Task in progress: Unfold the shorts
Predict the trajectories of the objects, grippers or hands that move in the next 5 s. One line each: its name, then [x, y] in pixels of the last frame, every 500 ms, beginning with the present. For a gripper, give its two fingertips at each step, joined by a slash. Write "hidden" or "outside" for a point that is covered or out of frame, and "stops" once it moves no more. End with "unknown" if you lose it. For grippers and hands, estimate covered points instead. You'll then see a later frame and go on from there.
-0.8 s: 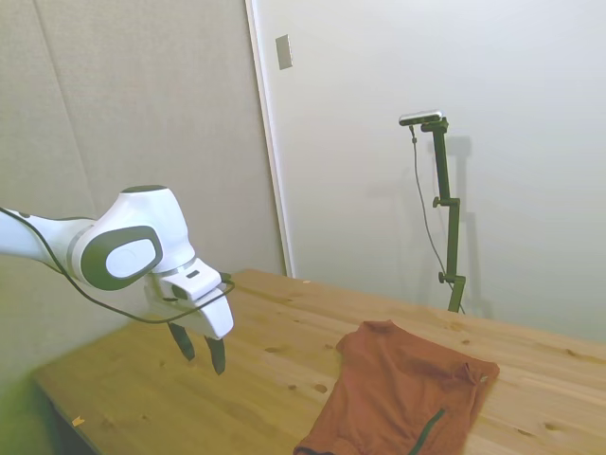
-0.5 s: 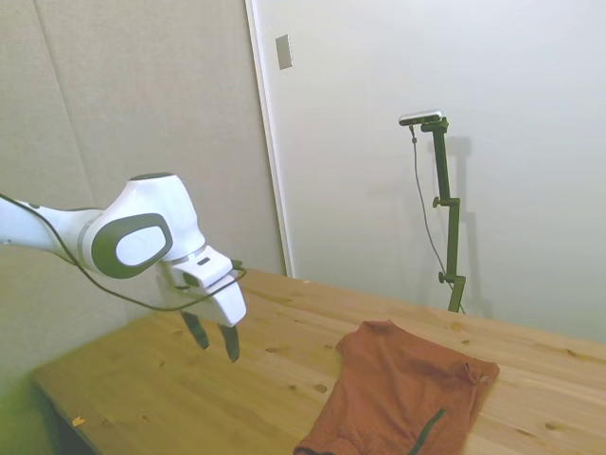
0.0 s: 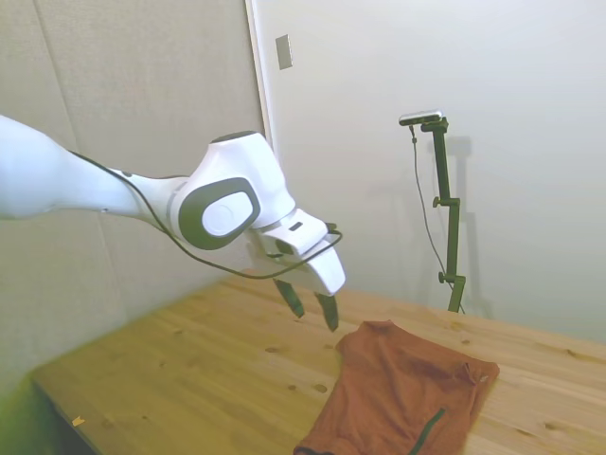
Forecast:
rust-orange shorts: [400, 396] [400, 396] [400, 396] [400, 396] [399, 396] [399, 396] [399, 395] [393, 391] [387, 386] [378, 386] [375, 386]
robot gripper: [300, 317]/[333, 331] [365, 331]/[401, 351] [431, 346]/[468, 371] [440, 358]/[476, 386] [444, 361]/[471, 385] [452, 373]/[464, 382] [454, 364]/[460, 368] [392, 326]/[396, 329] [319, 293]/[322, 296] [275, 310]/[279, 312] [263, 315]/[269, 316]

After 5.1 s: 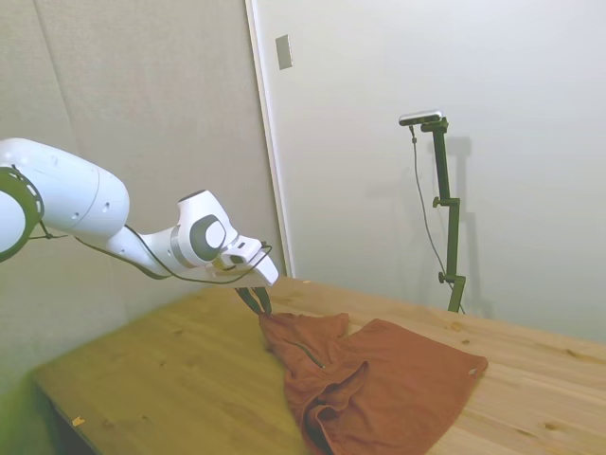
rust-orange shorts: [375, 386] [375, 386] [375, 386] [375, 386] [375, 386] [375, 386] [374, 385] [373, 384] [377, 384] [373, 385] [350, 385]
robot gripper: [261, 315]/[268, 316] [271, 304]/[295, 303] [311, 324]/[347, 327] [327, 345]/[367, 349] [342, 365]/[385, 371] [339, 367]/[379, 374] [343, 370]/[373, 374] [349, 372]/[363, 373] [350, 356]/[360, 360] [294, 335]/[304, 337] [235, 377]/[243, 376]

